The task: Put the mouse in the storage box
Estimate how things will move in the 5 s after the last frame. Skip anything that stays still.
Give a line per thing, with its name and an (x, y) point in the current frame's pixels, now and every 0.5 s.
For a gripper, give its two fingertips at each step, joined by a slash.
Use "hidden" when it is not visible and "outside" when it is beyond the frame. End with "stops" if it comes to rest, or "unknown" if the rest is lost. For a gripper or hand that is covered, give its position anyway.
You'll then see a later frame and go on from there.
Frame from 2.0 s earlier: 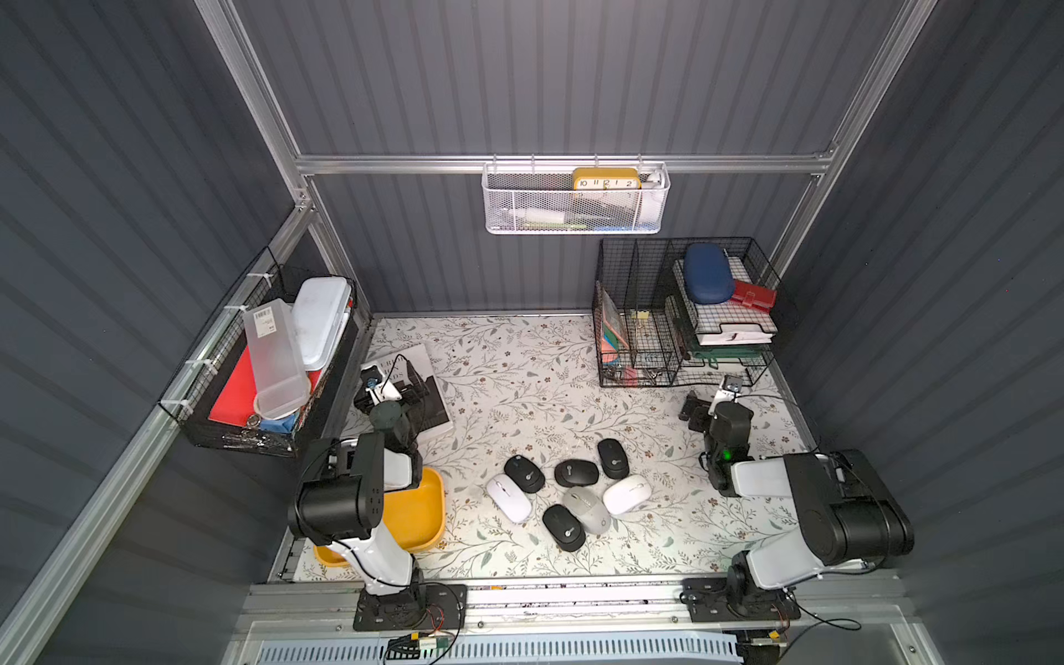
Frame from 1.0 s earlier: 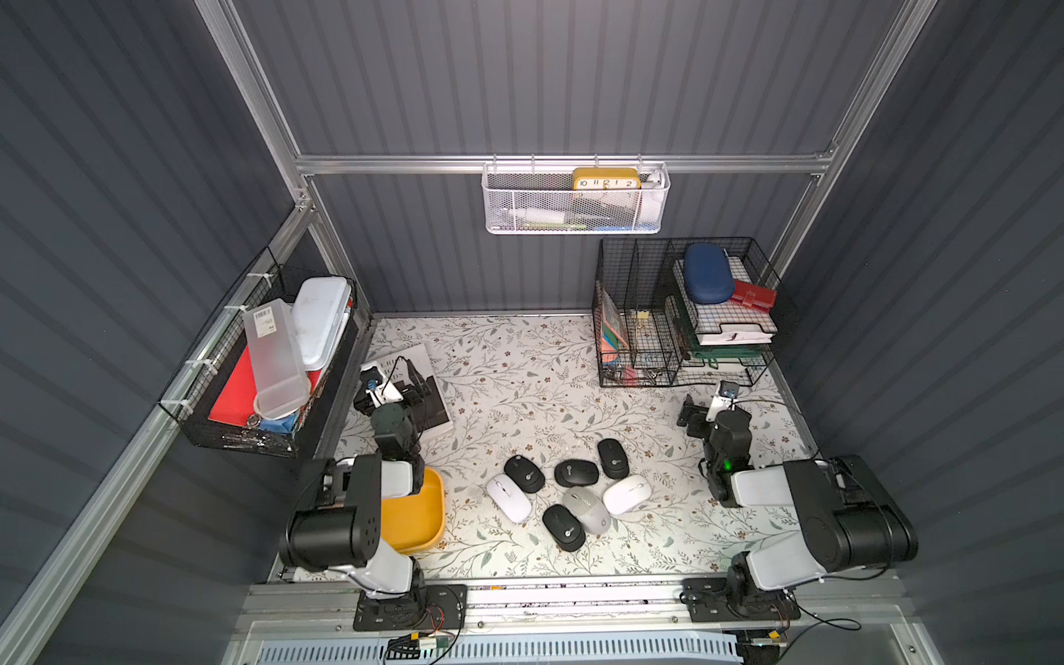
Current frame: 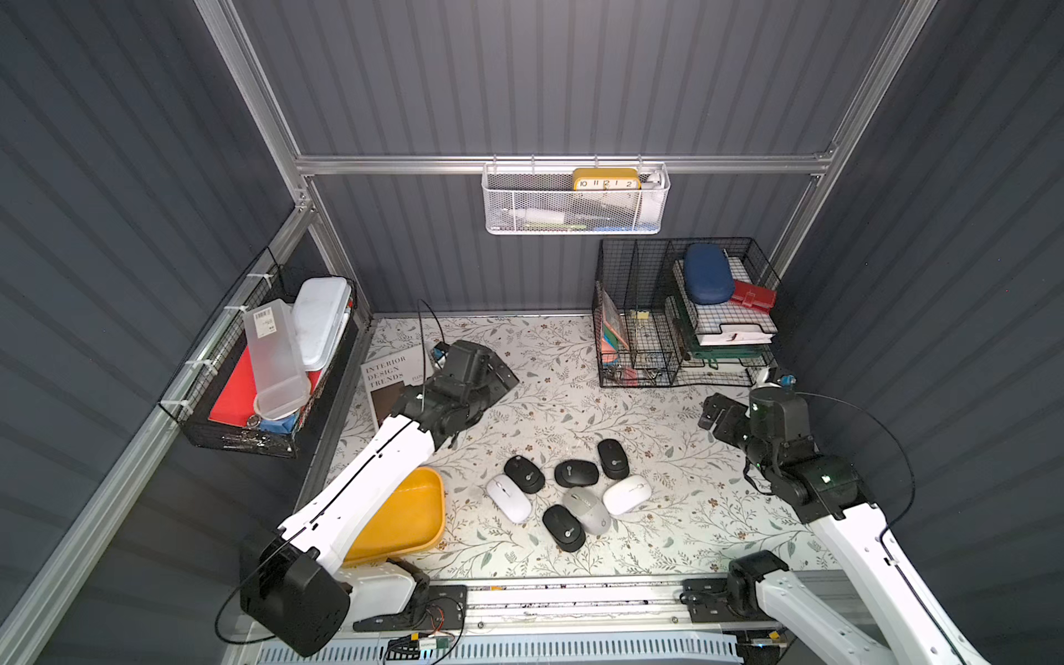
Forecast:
white mouse: (509, 499) (509, 499) (509, 499) (509, 499) (509, 499) (509, 499) (509, 499) (509, 499) (506, 496) (489, 475) (438, 470)
robot's left gripper: (476, 400)/(508, 372) (541, 476)/(579, 452) (536, 498)/(568, 477) (506, 517)/(536, 491) (497, 512)/(525, 489) (495, 504)/(517, 486) (490, 501)/(518, 478) (499, 510)/(522, 492) (495, 508)/(516, 493) (477, 481)/(498, 461) (423, 479)/(441, 457)

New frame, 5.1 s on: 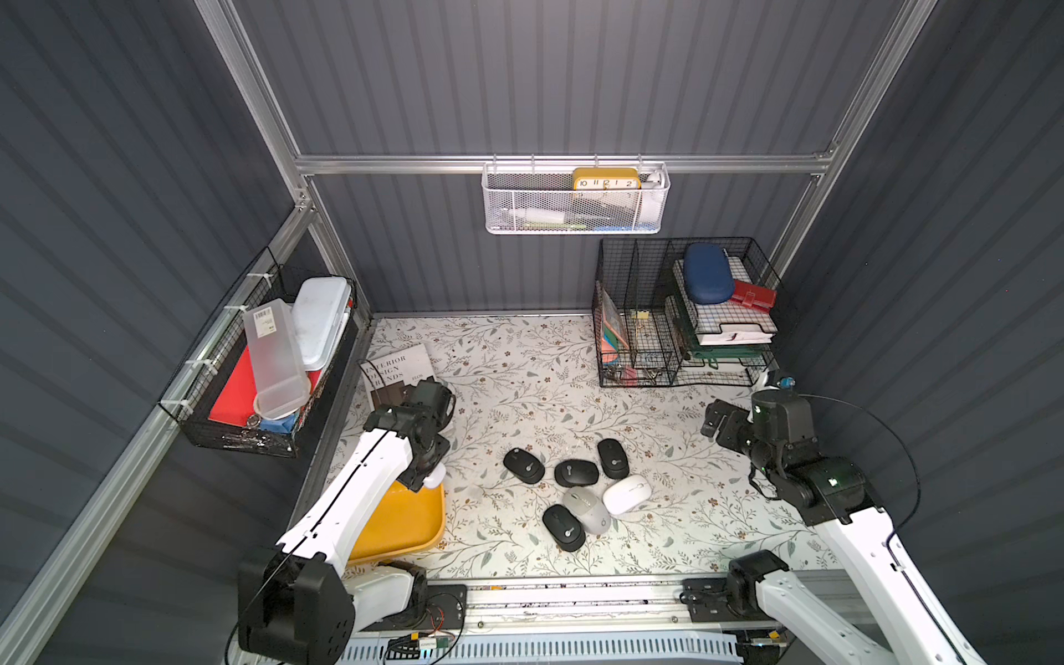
yellow storage box: (384, 515) (383, 516) (383, 517) (389, 515) (398, 512) (400, 509) (400, 506) (411, 505) (421, 521) (421, 518) (431, 510)
white mouse: (427, 469) (434, 468) (441, 467) (454, 456) (469, 442) (473, 441) (466, 473) (473, 468) (466, 463) (453, 477) (462, 476)
robot's left gripper: (413, 479)/(430, 457) (413, 484)/(430, 462) (428, 478)/(441, 454) (442, 469)/(455, 446) (462, 452)/(474, 430) (458, 454)/(471, 431) (454, 484)/(468, 461) (466, 472)/(480, 451) (452, 460)/(467, 437) (439, 487)/(458, 468) (449, 488)/(468, 469)

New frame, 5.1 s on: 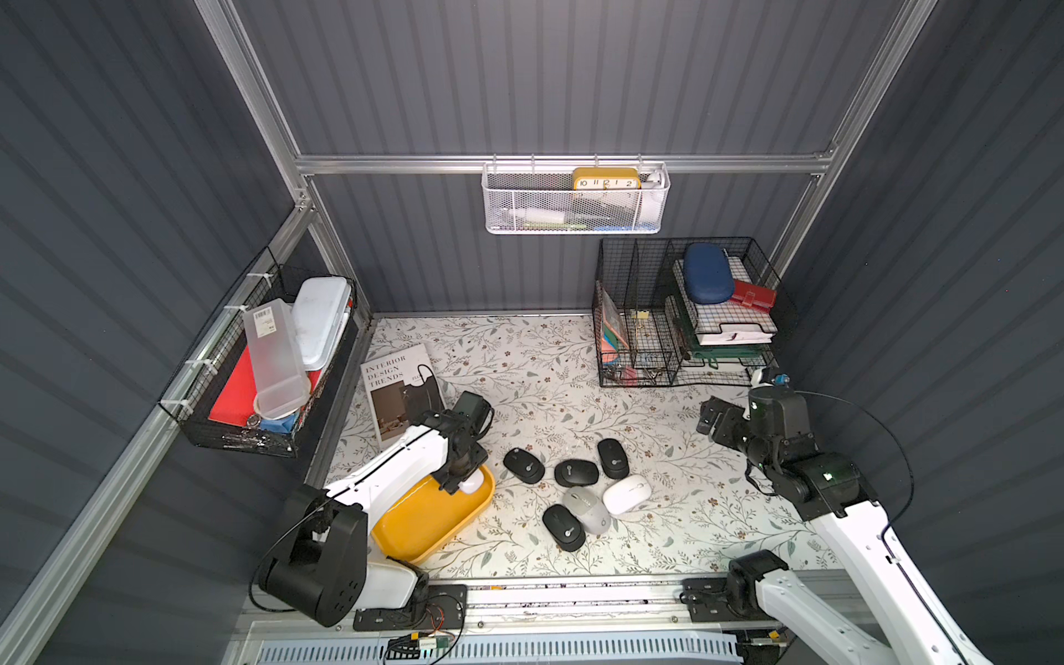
yellow storage box: (432, 509) (462, 466) (492, 419) stops
white mouse: (464, 475) (487, 438) (507, 398) (505, 399) (504, 398) (504, 397) (504, 397) (504, 397) (504, 397) (504, 397) hidden
black mouse: (524, 465) (528, 463) (532, 461) (532, 461) (532, 461) (532, 461) (532, 459) (534, 455) (528, 431) (503, 415) (488, 429)
robot's left gripper: (453, 482)/(471, 464) (479, 443)/(496, 427) (501, 399)/(518, 385) (480, 392)/(510, 365) (399, 394)/(423, 356) (393, 405)/(416, 367) stops
robot's right gripper: (704, 405)/(750, 420) (704, 405)/(750, 420) (680, 413)/(725, 422) (594, 437)/(636, 429) (532, 464)/(569, 447) (519, 469)/(551, 454) (517, 465)/(543, 453) (523, 461)/(545, 451) (537, 427)/(560, 416) (490, 417)/(507, 398) (479, 433)/(491, 412)

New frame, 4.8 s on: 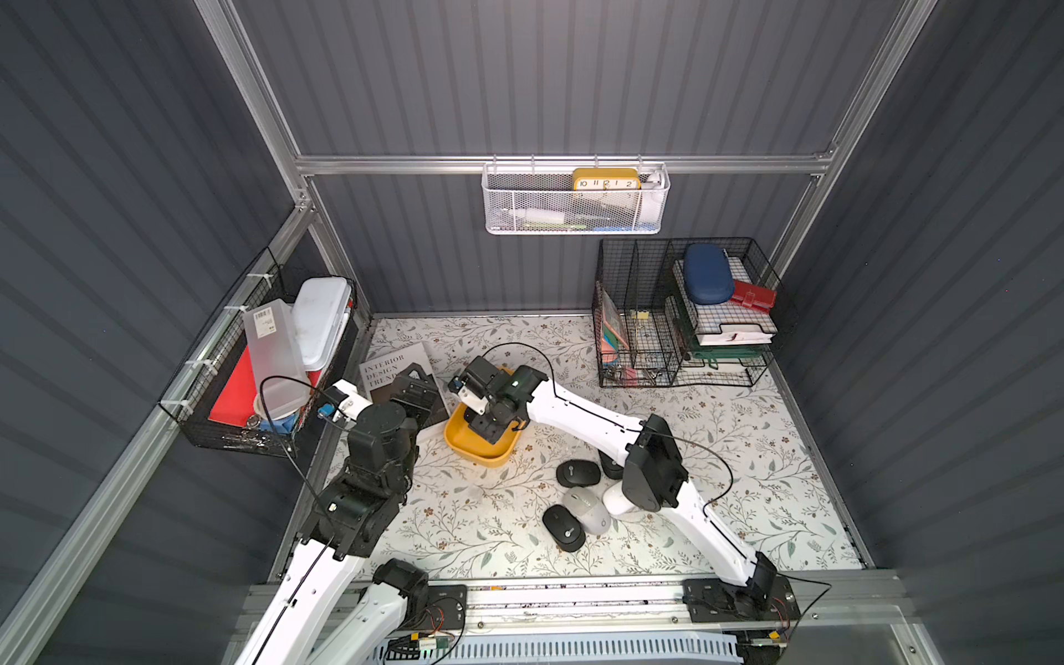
black mouse: (577, 472) (577, 472) (577, 472) (577, 472) (577, 472) (579, 471) (578, 469) (542, 407) (487, 412) (489, 421) (492, 409)
robot's left gripper: (394, 404)/(416, 366) (393, 404)/(415, 366) (401, 401)/(426, 366) (419, 391)/(446, 359) (419, 391)/(446, 359) (421, 391)/(448, 360) (421, 391)/(448, 360) (417, 391)/(443, 359) (416, 393)/(442, 361) (418, 395)/(446, 363) (429, 388)/(457, 358)
robot's right gripper: (477, 427)/(491, 406) (479, 441)/(496, 411) (503, 417)/(525, 382) (561, 473)/(580, 439) (563, 486)/(581, 453) (565, 480)/(581, 453) (565, 471)/(578, 451) (527, 409)/(543, 390) (474, 411)/(489, 391) (475, 426)/(493, 400) (503, 393)/(532, 365)

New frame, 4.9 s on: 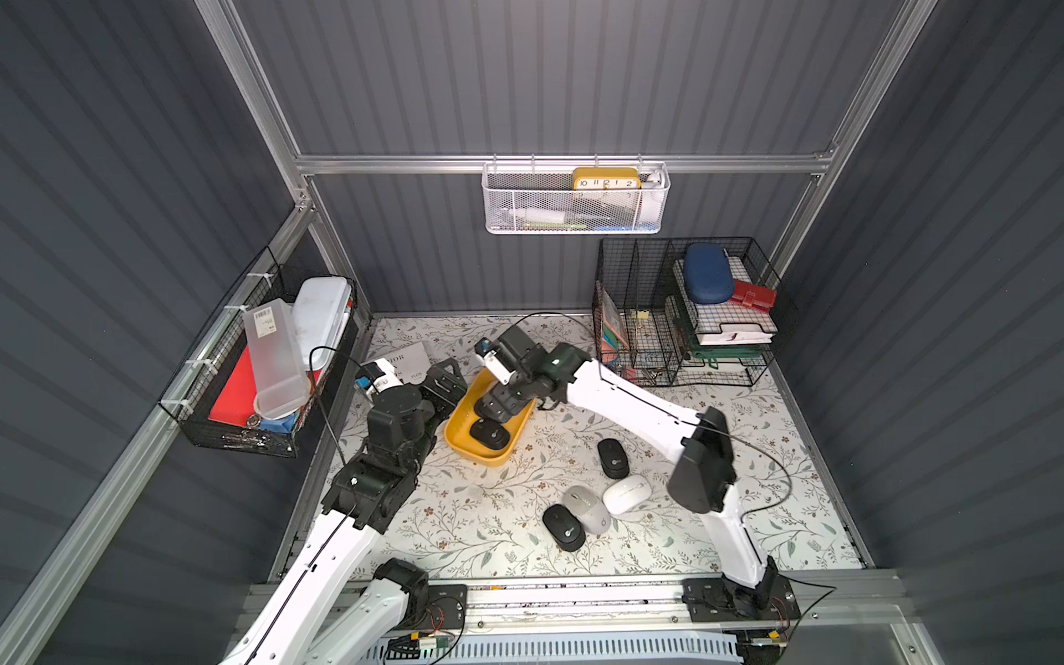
black mouse: (614, 459) (614, 459) (614, 459) (614, 459) (614, 459) (612, 459) (538, 419) (465, 423) (463, 430) stops
robot's left gripper: (426, 392)/(453, 362) (557, 409)/(590, 389) (594, 435)/(627, 424) (593, 451)/(629, 445) (595, 452)/(629, 449) (601, 460)/(626, 459) (550, 424)/(575, 416) (455, 428)/(477, 414) (455, 428)/(482, 410) (442, 403)/(476, 377) (440, 402)/(474, 375)
robot's right gripper: (490, 400)/(517, 372) (629, 400)/(671, 394) (681, 419)/(727, 427) (682, 423)/(728, 432) (690, 420)/(736, 432) (689, 421)/(735, 433) (672, 423)/(717, 430) (611, 440)/(652, 428) (573, 491)/(609, 464) (544, 549)/(574, 517) (545, 536)/(571, 515)

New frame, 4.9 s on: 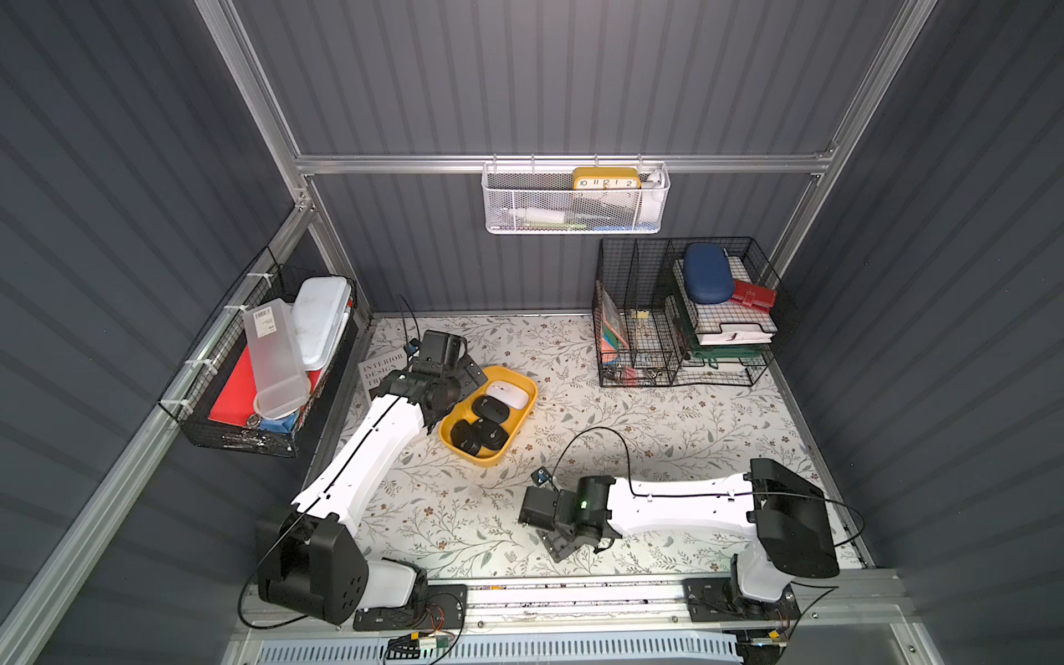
black mouse: (564, 527) (564, 530) (552, 486) (540, 441) (516, 419) (485, 424) (477, 431) hidden (484, 429) stops
robot's left gripper: (441, 402)/(475, 375) (438, 401)/(472, 373) (438, 401)/(472, 373) (427, 393)/(460, 362) (411, 398)/(438, 361) (407, 399)/(433, 362) (411, 398)/(437, 362) (533, 460)/(568, 435) (577, 503)/(616, 490) (575, 508)/(613, 500) (579, 506)/(608, 501)
robot's right gripper: (546, 538)/(573, 516) (545, 539)/(572, 517) (546, 535)/(568, 517) (534, 483)/(557, 469) (496, 413)/(518, 401) (469, 429)/(489, 415) (474, 429)/(506, 407) (590, 408)/(632, 397) (632, 435)/(676, 428) (640, 440)/(684, 434) (641, 441)/(685, 436)

